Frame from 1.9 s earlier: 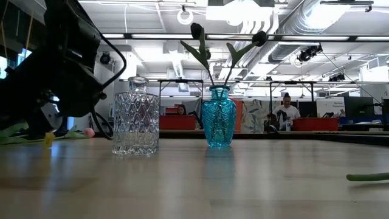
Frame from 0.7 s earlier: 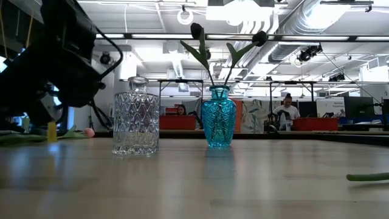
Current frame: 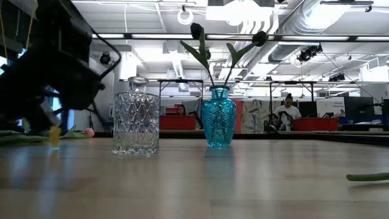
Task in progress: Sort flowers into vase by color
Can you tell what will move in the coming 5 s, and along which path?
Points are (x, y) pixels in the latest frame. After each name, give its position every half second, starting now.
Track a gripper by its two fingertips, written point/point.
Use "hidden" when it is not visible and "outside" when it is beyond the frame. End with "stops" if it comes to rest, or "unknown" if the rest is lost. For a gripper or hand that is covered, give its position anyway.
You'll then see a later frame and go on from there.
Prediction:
clear glass vase: (136, 119) (136, 119) (136, 119) (136, 119) (136, 119) (143, 120) (165, 121) (181, 121) stops
dark blue tulip: (21, 140) (51, 142) (51, 142) (51, 142) (51, 142) (62, 123) (92, 65) (112, 20) hidden hidden hidden
robot's left gripper: outside (38, 125)/(38, 125) (47, 109)/(44, 109) (58, 120)/(42, 120) (61, 138)/(42, 139) (60, 138)/(56, 139) (108, 58)/(108, 58) outside outside outside outside
robot's right gripper: outside outside outside (231, 6)/(235, 14) outside/(238, 0) outside outside outside outside outside outside

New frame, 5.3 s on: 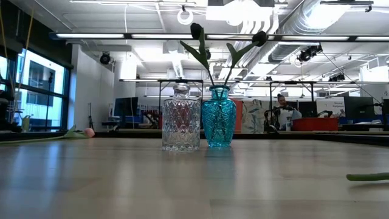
dark blue tulip: hidden hidden hidden (188, 4) hidden hidden hidden (226, 28) (225, 32) (224, 42) (230, 55)
robot's left gripper: outside outside outside outside outside (142, 8)/(145, 3) (155, 39)/(158, 32) outside outside outside outside
robot's right gripper: outside outside outside outside outside outside outside outside (223, 16)/(223, 16) (220, 23)/(222, 26) (249, 5)/(251, 21)

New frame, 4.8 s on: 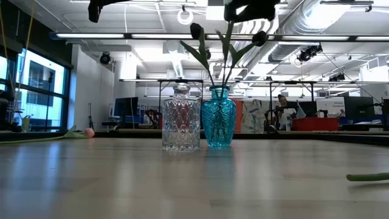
dark blue tulip: (227, 54) (234, 58) stops
pink tulip: (371, 177) (371, 177) (371, 177) (371, 177) (371, 177) (318, 98) (266, 20) (218, 4) (203, 4) stops
robot's left gripper: outside (133, 10)/(135, 4) (142, 26)/(144, 20) (143, 27)/(145, 20) (147, 16)/(149, 8) outside outside outside outside outside outside
robot's right gripper: (228, 10)/(233, 21) (290, 8)/(289, 35) outside outside outside (381, 66)/(381, 66) outside outside outside stops

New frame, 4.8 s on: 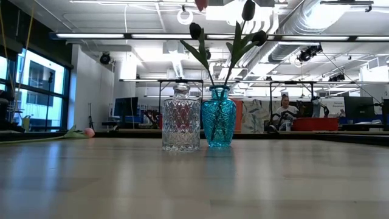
pink tulip: (201, 4) (201, 4) (161, 8) hidden hidden hidden hidden hidden hidden (177, 29) (181, 34)

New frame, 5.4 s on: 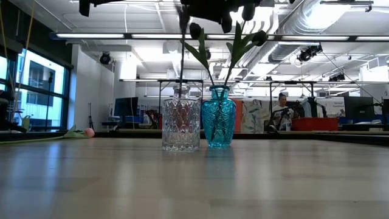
pink tulip: (184, 38) (188, 54) (182, 66) stops
pink tulip: (63, 136) (63, 136) (63, 136) (63, 136) (63, 136) (63, 136) (63, 136) (64, 136) (68, 136) (87, 97) (120, 17)
robot's left gripper: outside (128, 0)/outside (116, 34)/(122, 33) (81, 100)/(86, 103) (69, 123)/(73, 126) (69, 124)/(75, 127) (63, 127)/(69, 129) (67, 130)/(74, 131) (69, 138)/(75, 139) (102, 113)/(103, 113) (131, 5)/(131, 5)
robot's right gripper: (181, 2)/(184, 12) outside/(207, 9) outside outside outside outside outside outside outside outside outside

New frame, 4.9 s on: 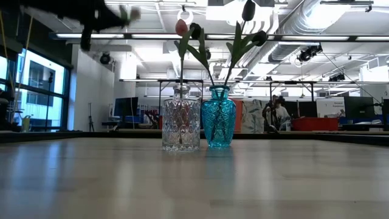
pink tulip: (120, 17) hidden hidden (188, 25) (189, 27) (190, 33) (187, 43) (177, 50) stops
robot's left gripper: (129, 27)/(129, 27) outside outside outside outside (200, 2)/(200, 2) (196, 15)/(197, 10) (157, 6)/outside outside (148, 11)/(148, 11) (139, 31)/(139, 31)
robot's right gripper: outside outside outside outside outside outside outside outside outside/(249, 1) outside/(297, 0) (303, 20)/(303, 20)

